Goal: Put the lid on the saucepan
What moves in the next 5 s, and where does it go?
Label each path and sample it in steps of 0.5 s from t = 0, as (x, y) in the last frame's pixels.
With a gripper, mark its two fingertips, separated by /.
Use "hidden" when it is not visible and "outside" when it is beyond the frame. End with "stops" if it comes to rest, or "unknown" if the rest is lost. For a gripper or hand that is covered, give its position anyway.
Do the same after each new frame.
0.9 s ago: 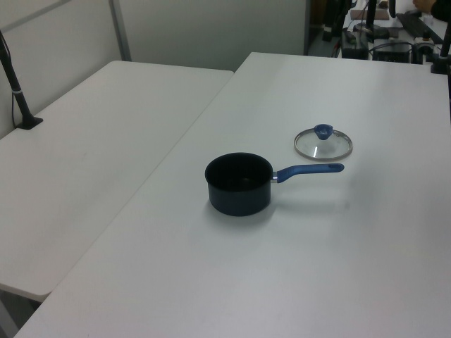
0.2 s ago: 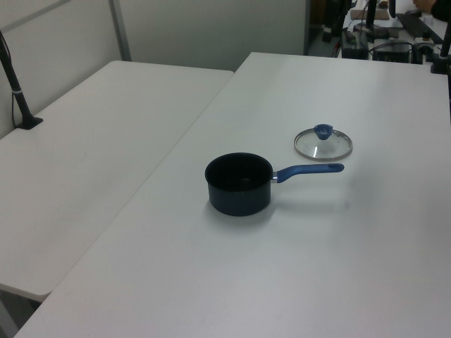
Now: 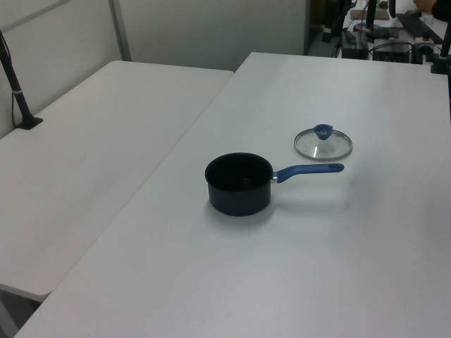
gripper: (337, 31)/(326, 42) (343, 36)/(334, 47) (348, 77)/(337, 93) (343, 105)/(322, 117) (340, 119)/(319, 130) (338, 129)/(320, 138) (335, 133)/(323, 139) (315, 109)/(304, 115) (319, 111)/(304, 120) (334, 123)/(313, 137) (327, 132)/(306, 143)

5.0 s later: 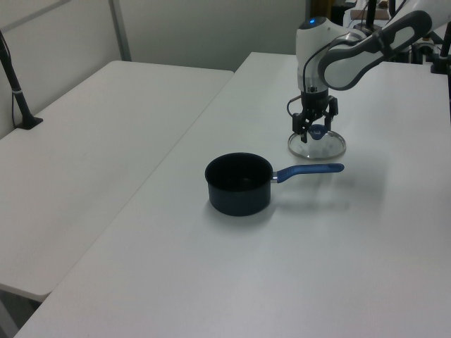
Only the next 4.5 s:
glass lid with blue knob: (317, 143) (316, 141) (308, 130) (282, 108) (247, 134) (238, 160) (236, 170) stops
gripper: (328, 130)/(306, 142) (321, 136)/(310, 142) (312, 126)/(302, 131) (287, 102)/(276, 106) (252, 127)/(239, 130) (239, 160)/(226, 163) (242, 167)/(227, 172) (248, 160)/(220, 168) (269, 96)/(239, 101) (342, 34)/(318, 45)

